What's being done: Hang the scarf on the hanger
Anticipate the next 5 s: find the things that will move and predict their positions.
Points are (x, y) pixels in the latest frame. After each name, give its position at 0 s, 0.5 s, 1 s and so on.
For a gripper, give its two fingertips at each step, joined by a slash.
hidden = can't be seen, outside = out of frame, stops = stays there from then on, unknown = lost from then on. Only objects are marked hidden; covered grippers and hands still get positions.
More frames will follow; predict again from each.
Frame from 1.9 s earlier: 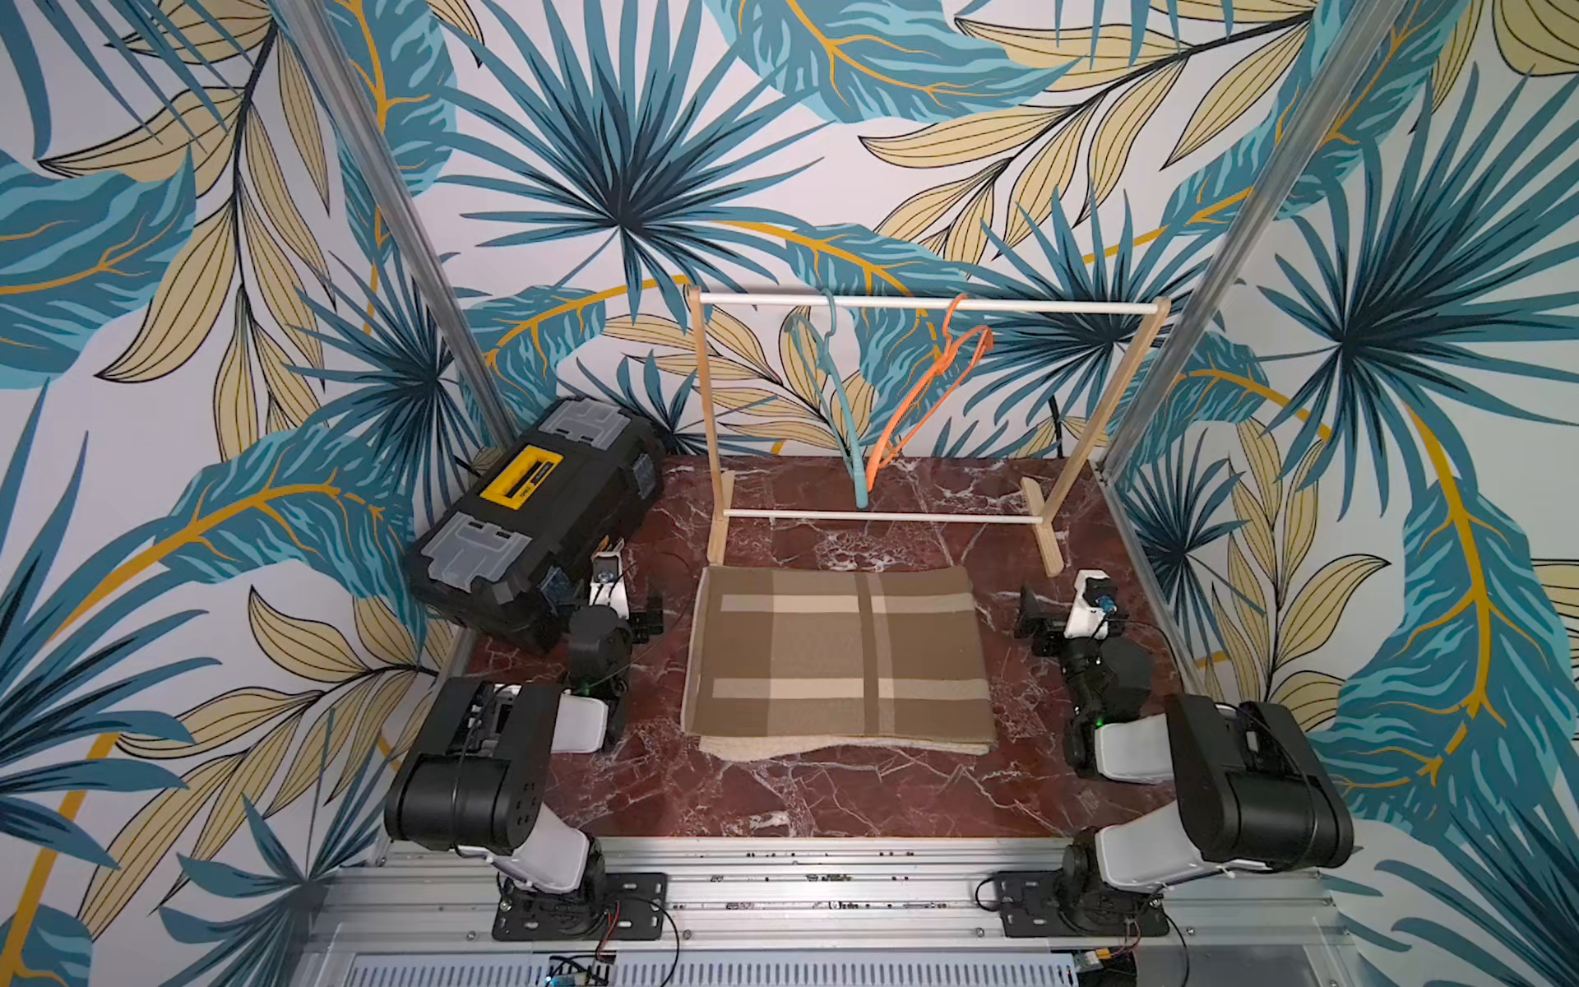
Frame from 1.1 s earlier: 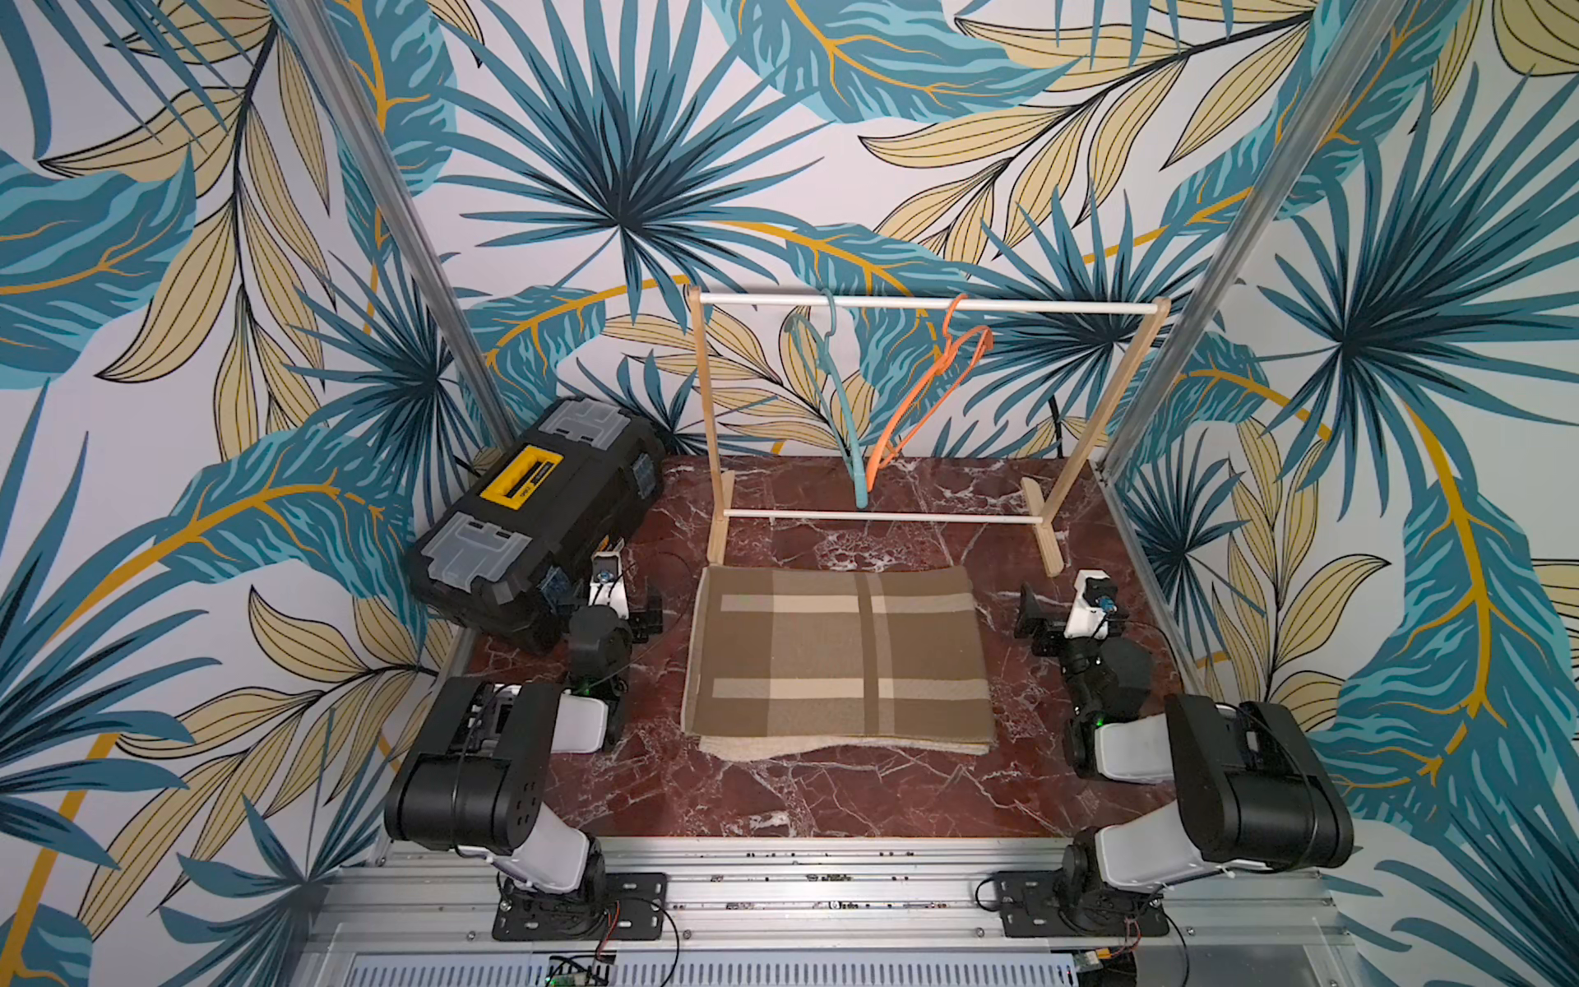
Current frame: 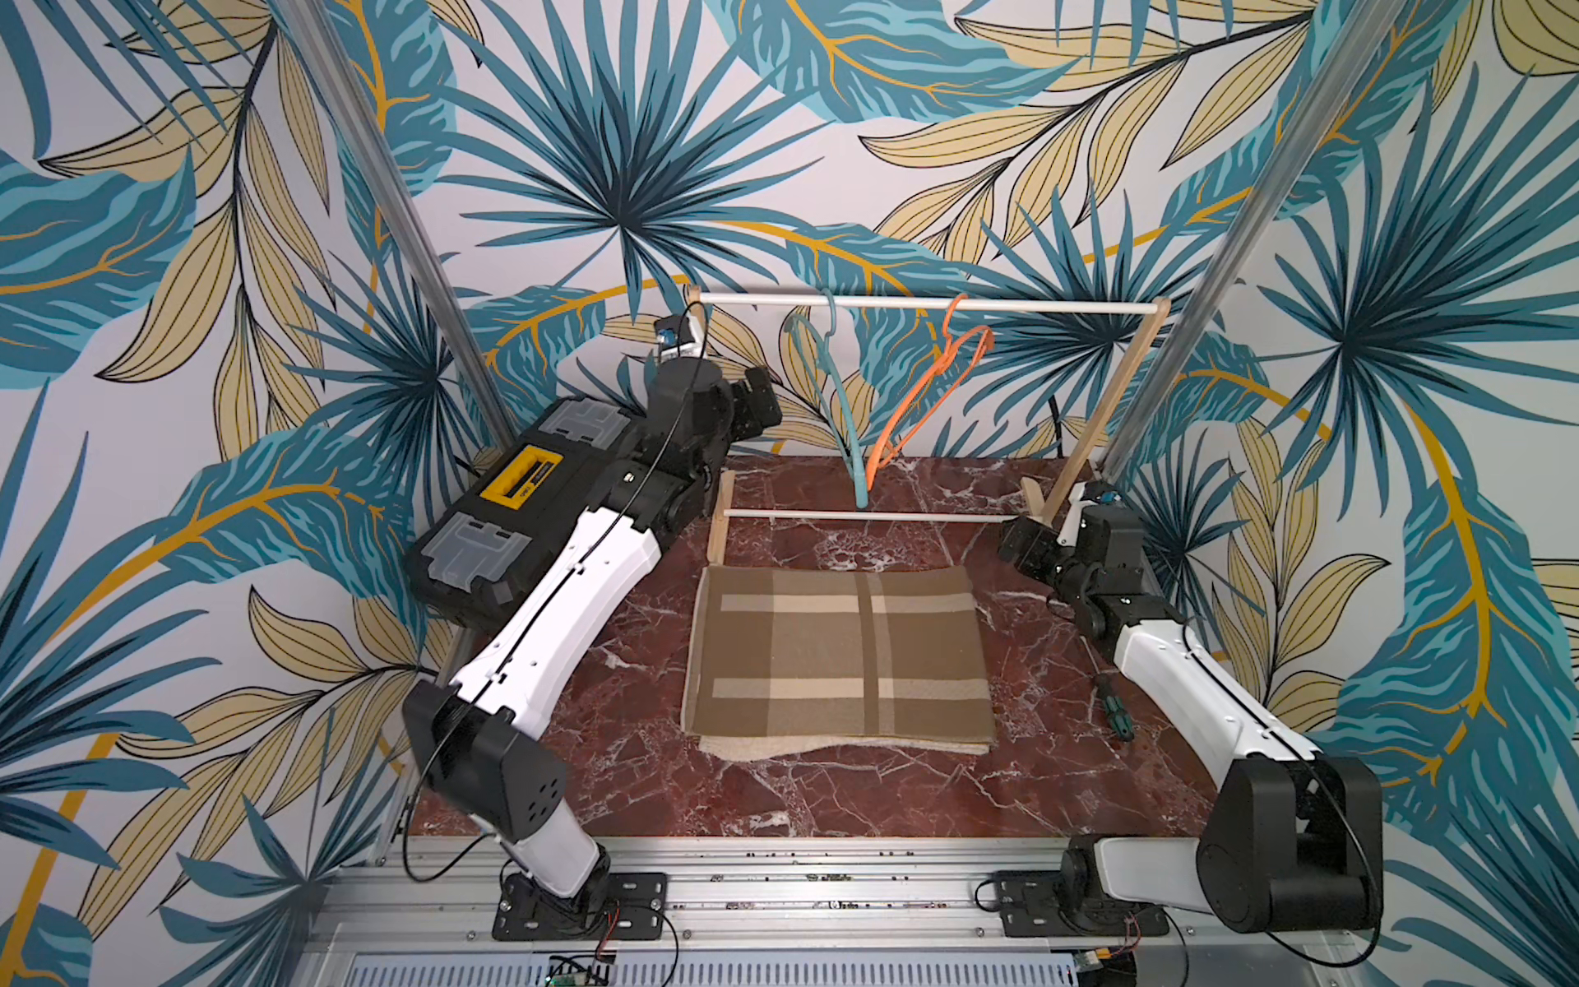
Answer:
teal hanger: (841, 407) (841, 407) (832, 406) (812, 405) (785, 397) (784, 466) (780, 570) (797, 617) (805, 656) stops
brown plaid scarf: (839, 656) (839, 656) (839, 656) (839, 656) (839, 656) (839, 656) (839, 656) (839, 656) (839, 656) (839, 656) (805, 648)
robot's left gripper: (703, 390)/(769, 372) (779, 380)/(847, 367) (794, 395)/(848, 388) (809, 388)/(820, 387) (815, 371)/(822, 371) (794, 443)/(801, 441) (782, 549)/(787, 547) (797, 598)/(801, 596) (810, 650)/(815, 649) stops
robot's right gripper: (1004, 527)/(1055, 550) (1005, 532)/(1060, 553) (1002, 532)/(1056, 552) (998, 532)/(1051, 551) (993, 533)/(1045, 552) (993, 535)/(1045, 553) (978, 566)/(1025, 584) (960, 619)/(989, 634) (964, 651)/(979, 659) (965, 651)/(968, 652) (871, 611)/(873, 611)

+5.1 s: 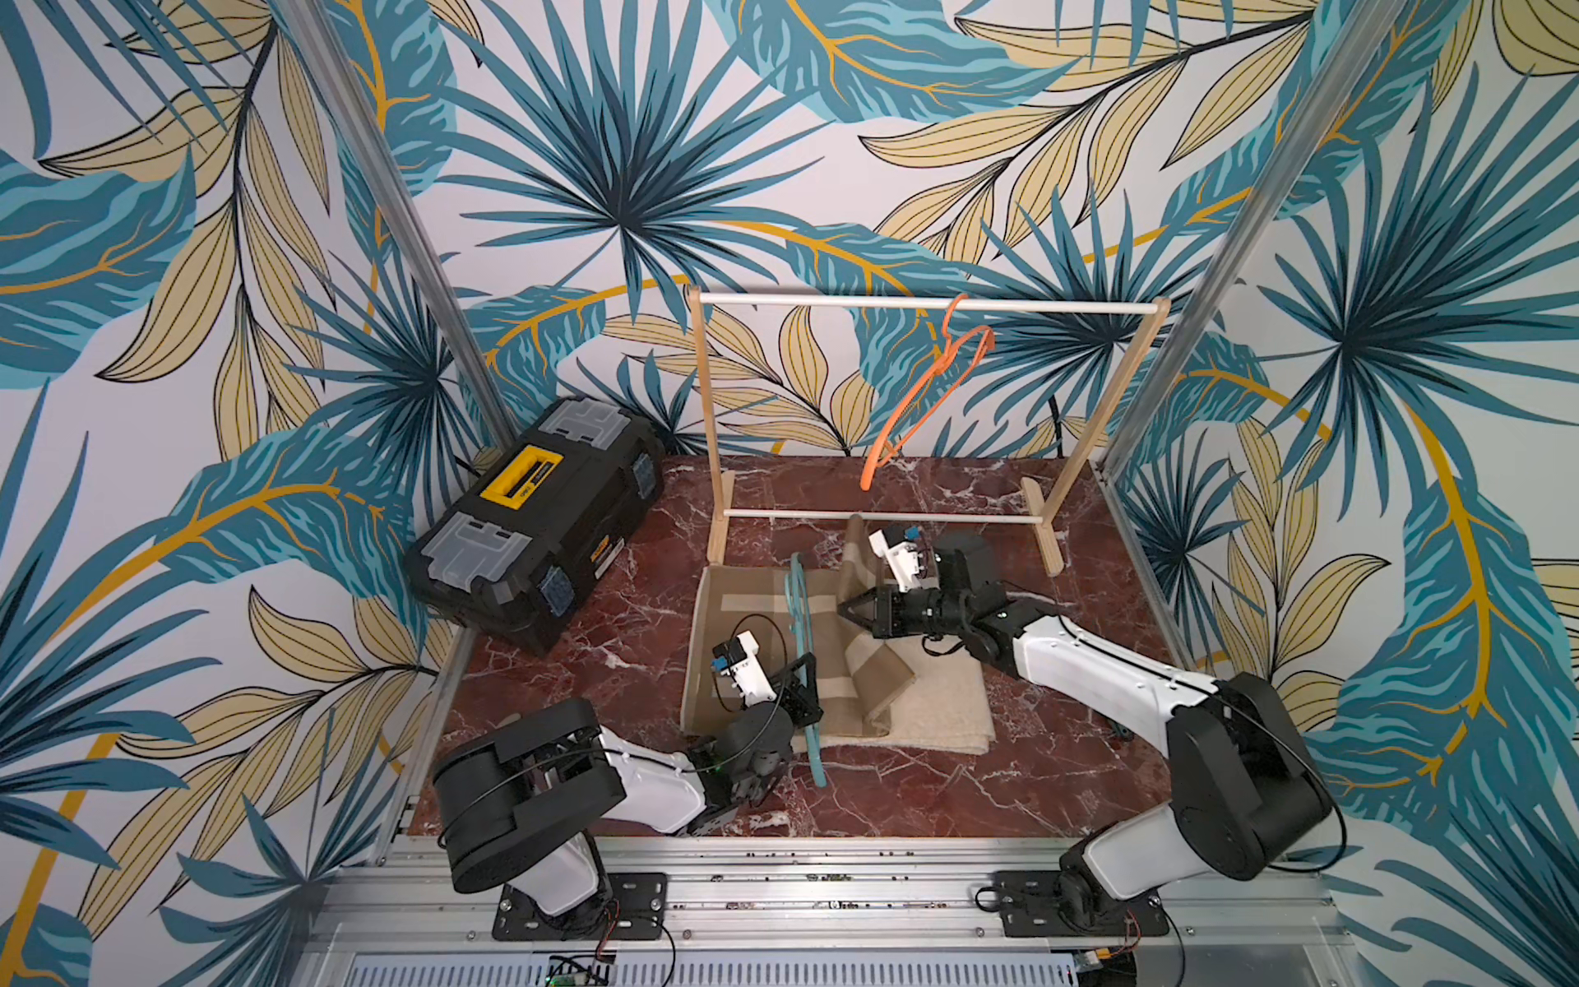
robot's left gripper: (808, 661)/(812, 659) (806, 663)/(810, 661) (805, 659)/(809, 657) (818, 654)/(822, 653) (819, 655)/(823, 654) (823, 656)/(827, 654) (825, 658)/(829, 656) (771, 643)/(802, 632) (759, 677)/(791, 655) (760, 655)/(790, 633) (781, 637)/(788, 633)
robot's right gripper: (840, 609)/(842, 609) (806, 648)/(807, 649) (771, 656)/(772, 656) (788, 657)/(794, 658) (812, 630)/(830, 632) (805, 630)/(825, 629) (801, 637)/(805, 637) (805, 638)/(811, 638) (813, 632)/(819, 632) stops

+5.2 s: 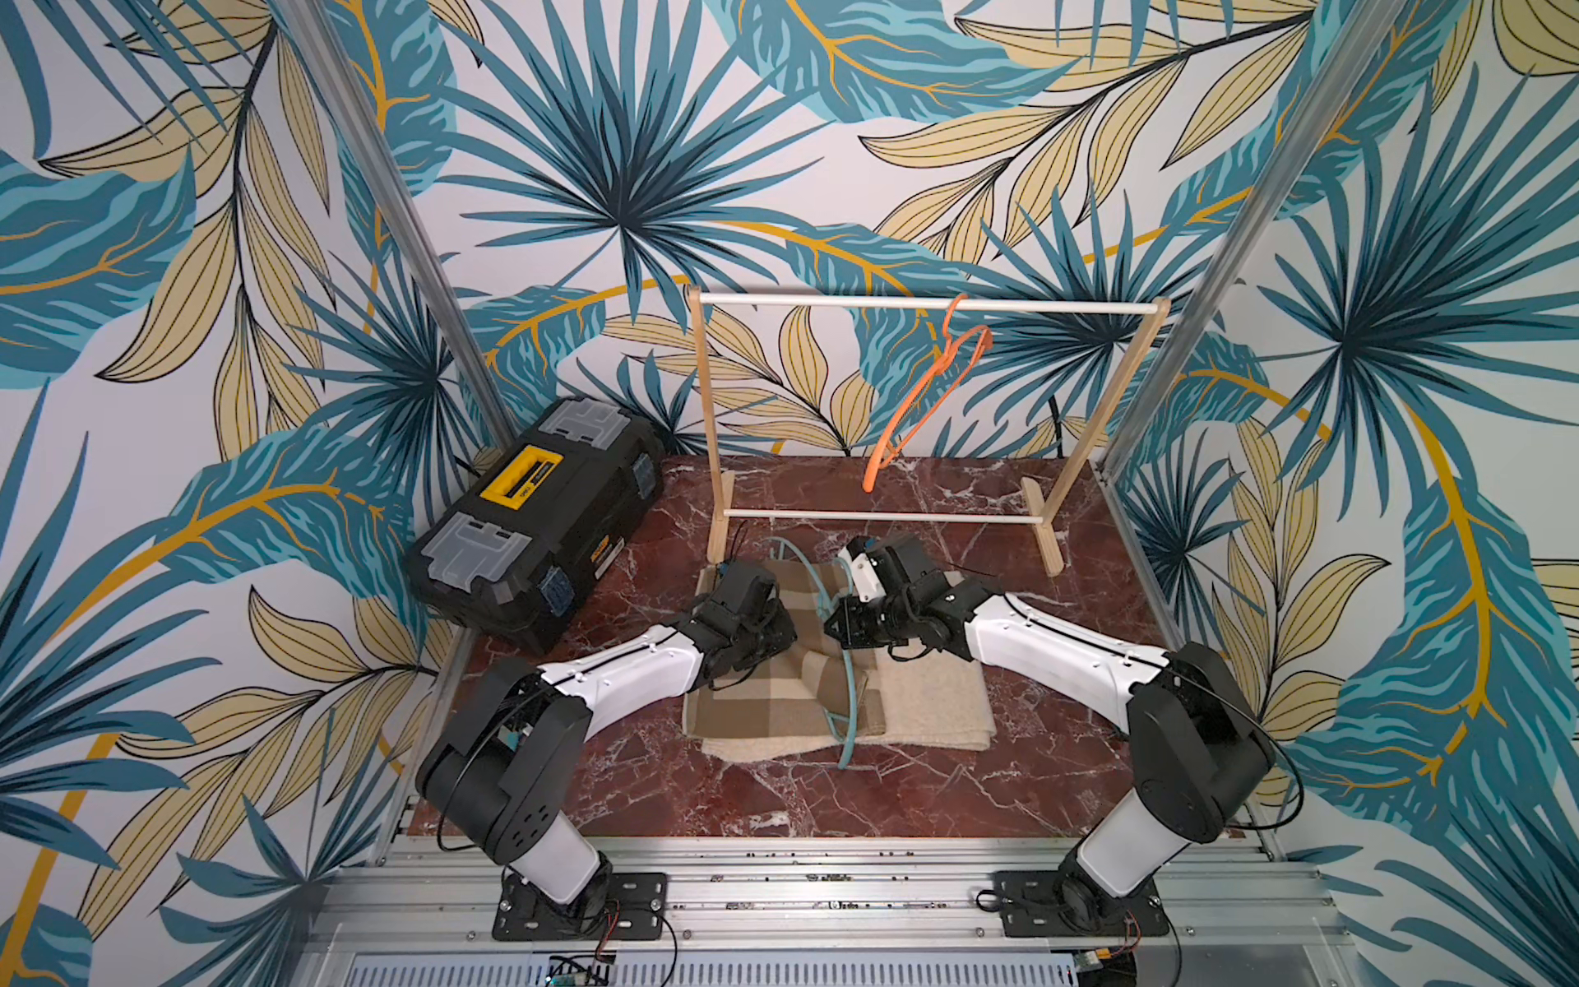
teal hanger: (832, 646) (839, 655) (847, 664) (846, 665) (844, 664) (847, 671) (849, 672) (826, 628) (789, 567) stops
brown plaid scarf: (785, 651) (778, 651) (771, 651) (766, 653) (762, 654) (763, 656) (763, 659) (756, 649) (756, 603) (766, 599) (770, 601)
robot's left gripper: (784, 631)/(789, 629) (753, 607)/(755, 607) (714, 620)/(716, 619) (691, 628)/(694, 626) (685, 596)/(717, 585) (720, 587)/(749, 578) (687, 611)/(714, 593) (691, 559)/(720, 542) (704, 572)/(737, 563) (757, 583)/(801, 584) (772, 600)/(828, 602)
robot's right gripper: (826, 628)/(833, 628) (839, 638)/(846, 639) (848, 642)/(855, 643) (848, 644)/(854, 646) (841, 643)/(848, 644) (841, 646)/(848, 647) (847, 656)/(854, 657) (824, 605)/(832, 605) (783, 542)/(791, 542) (786, 548)/(795, 548) (792, 551)/(800, 551)

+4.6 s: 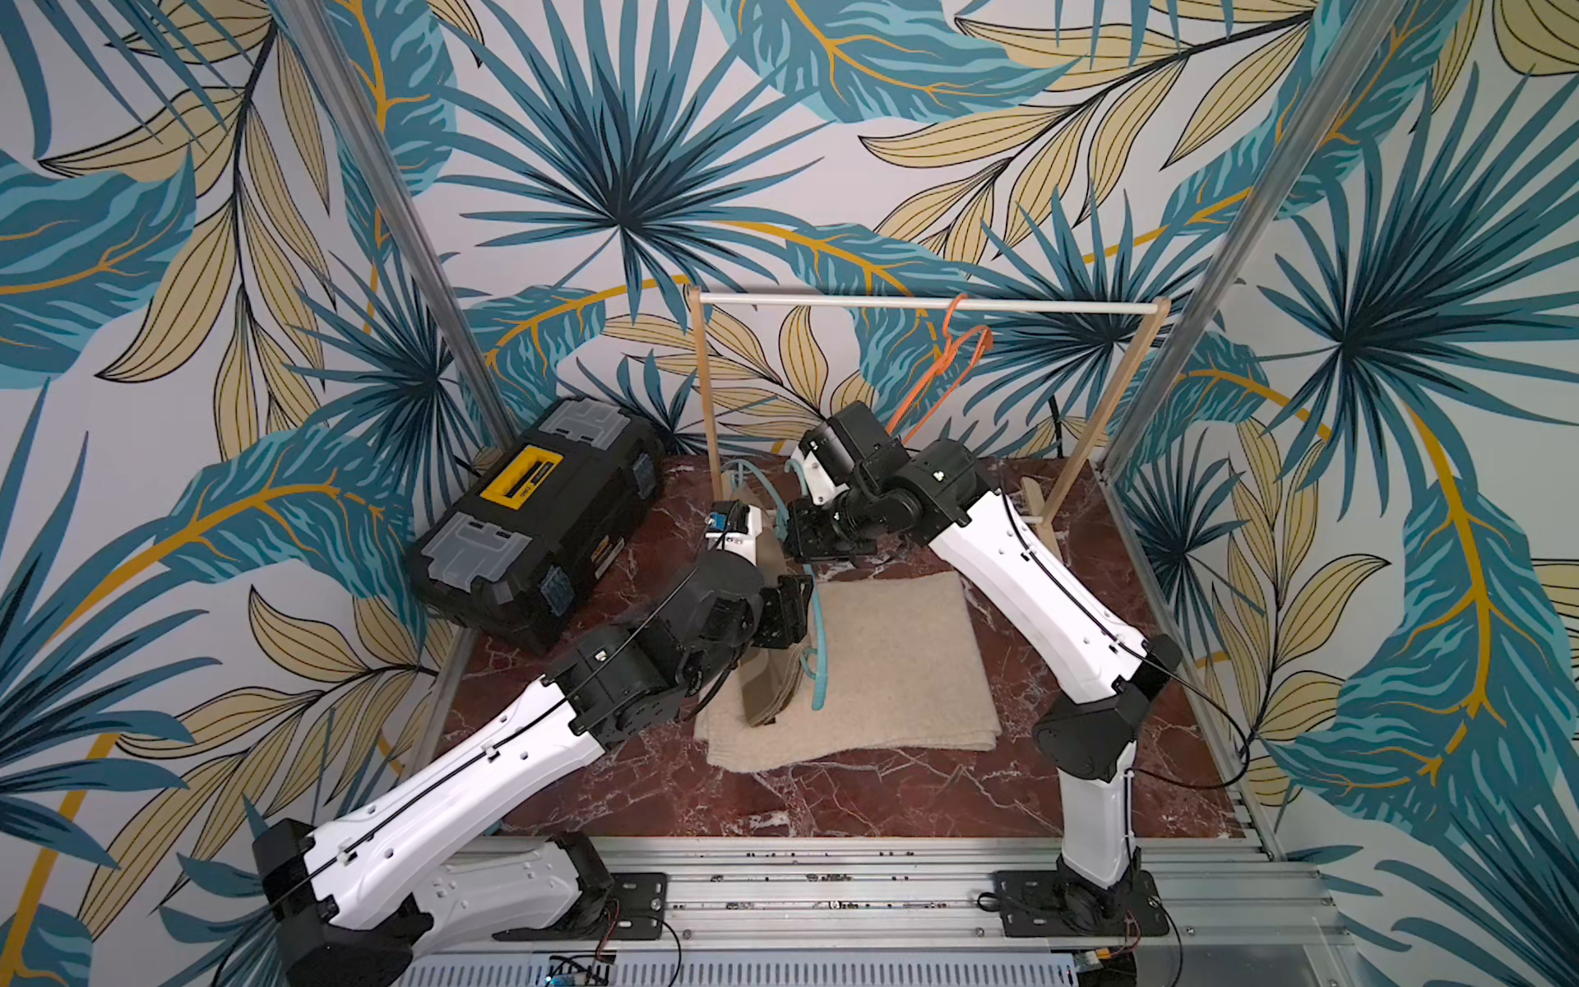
teal hanger: (794, 570) (800, 574) (800, 573) (789, 565) (772, 544) (763, 501) (775, 451) (797, 404) (799, 403) (788, 405) (783, 405)
brown plaid scarf: (767, 600) (771, 601) (771, 602) (759, 595) (744, 573) (745, 535) (758, 494) (774, 459) stops
robot's left gripper: (763, 581)/(811, 583) (780, 606)/(837, 609) (783, 610)/(834, 610) (817, 604)/(823, 603) (794, 588)/(801, 588) (780, 537)/(787, 537) (807, 429)/(811, 427) (810, 395)/(813, 393) (798, 409)/(815, 397) (773, 390)/(812, 377) (842, 367)/(892, 376)
robot's right gripper: (787, 548)/(795, 548) (794, 552)/(802, 552) (796, 556)/(804, 555) (790, 546)/(798, 546) (778, 523)/(811, 522) (857, 450)/(896, 450) (916, 457)/(954, 460) (928, 465)/(964, 470) (927, 463)/(969, 473) (945, 412)/(996, 430) (959, 433)/(1010, 452)

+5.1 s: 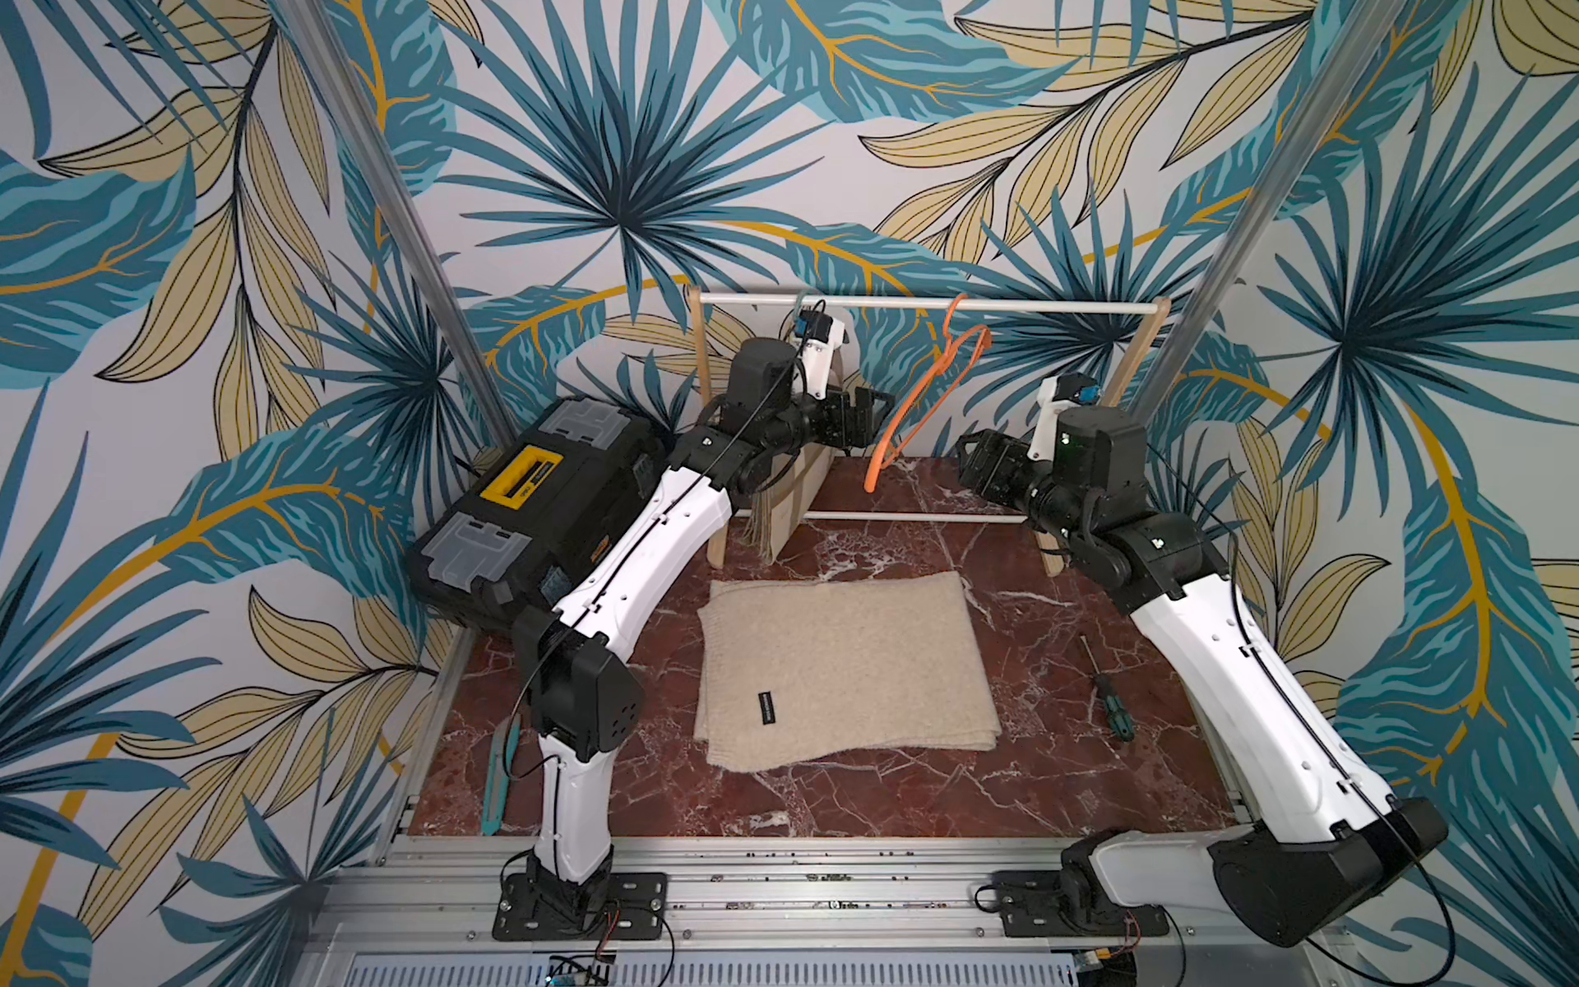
orange hanger: (930, 392) (930, 392) (930, 392) (930, 392) (926, 384) (910, 385) (899, 379) (896, 375) (884, 409) (857, 535) (863, 634)
robot's left gripper: (844, 391)/(895, 400) (865, 374)/(917, 386) (874, 382)/(928, 395) (894, 383)/(933, 396) (910, 393)/(916, 395) (901, 396)/(908, 398) (888, 385)/(895, 387) (888, 377)/(895, 379) (877, 413)/(884, 414) (851, 578)/(857, 578) (861, 649)/(866, 649)
robot's right gripper: (961, 441)/(1012, 459) (973, 446)/(1024, 465) (984, 444)/(1035, 462) (980, 447)/(1029, 465) (978, 448)/(1026, 466) (977, 448)/(1025, 466) (982, 467)/(1031, 484) (980, 473)/(1027, 489) (974, 494)/(1020, 510) (956, 580)/(1000, 598) (949, 629)/(992, 649)

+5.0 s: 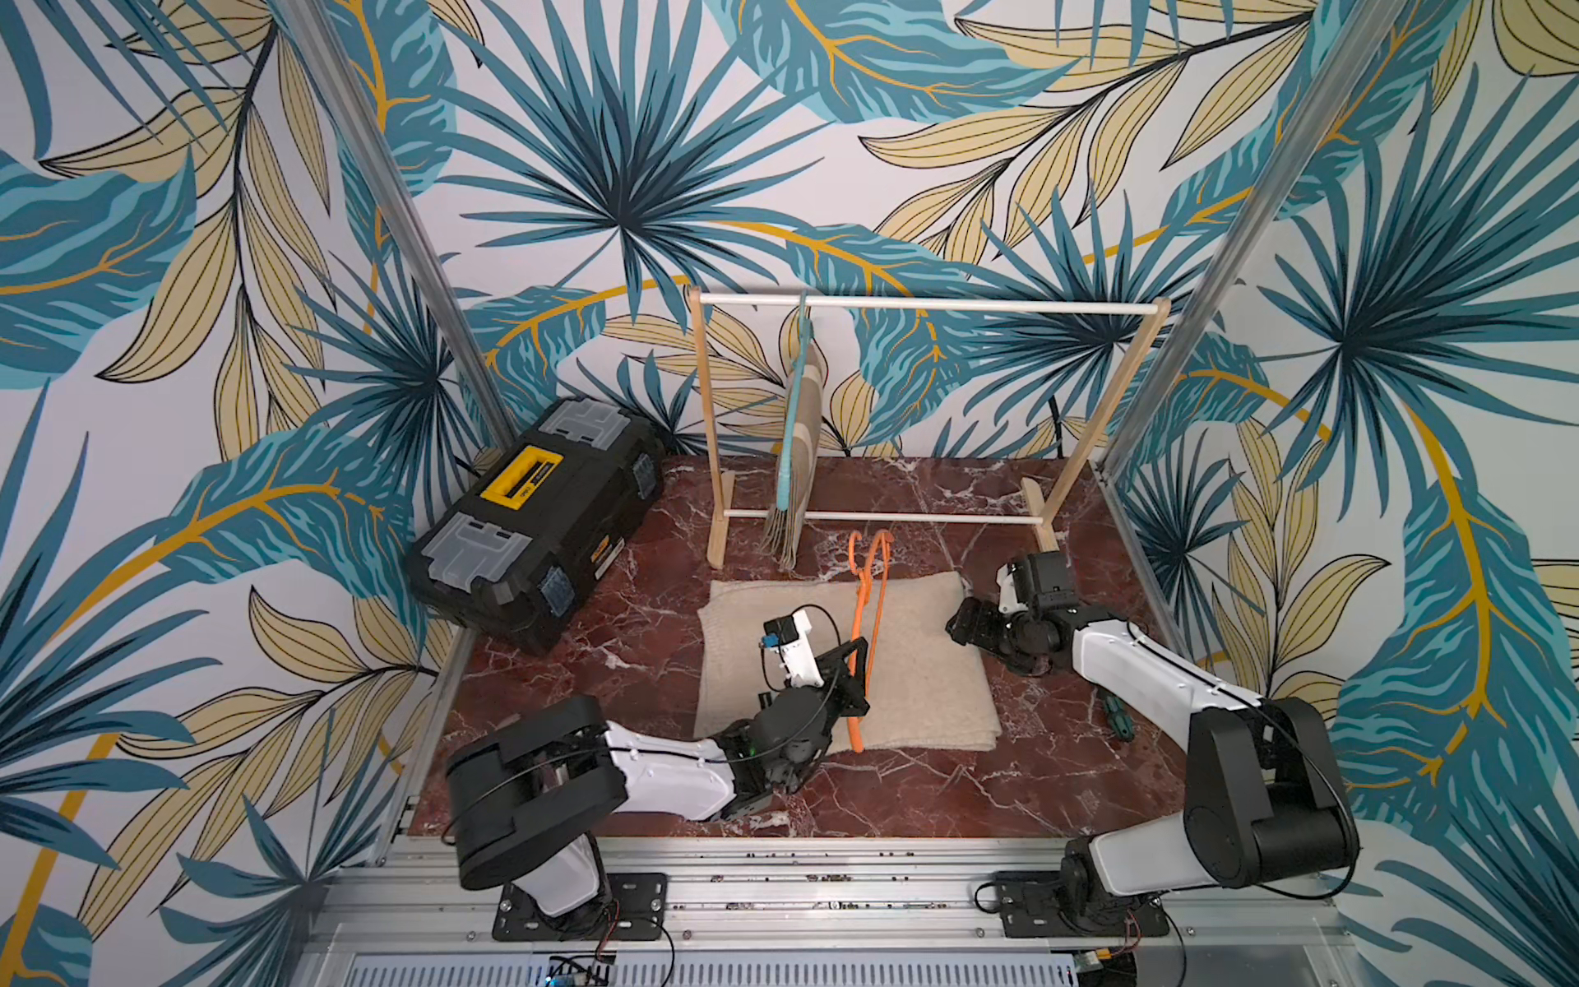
orange hanger: (864, 632) (860, 665) (855, 675) (850, 676) (849, 676) (847, 668) (853, 672) (856, 674) (856, 674) (861, 671) (869, 669)
beige scarf: (846, 669) (846, 669) (841, 667) (812, 664) stops
robot's left gripper: (859, 643)/(864, 642) (857, 686)/(862, 684) (846, 702)/(851, 700) (844, 702)/(850, 701) (845, 700)/(850, 698) (849, 693)/(855, 692) (858, 693)/(864, 692) (860, 695)/(866, 694) (860, 695)/(866, 694) (840, 697)/(876, 696) (819, 679)/(858, 675)
robot's right gripper: (948, 627)/(991, 647) (952, 644)/(994, 664) (953, 656)/(955, 657) (854, 636)/(855, 637) (853, 667)/(855, 668) (813, 677)/(814, 678) (841, 667)/(860, 671) (866, 637)/(890, 640) (840, 669)/(856, 669) (847, 671)/(852, 671) (856, 673)/(860, 674)

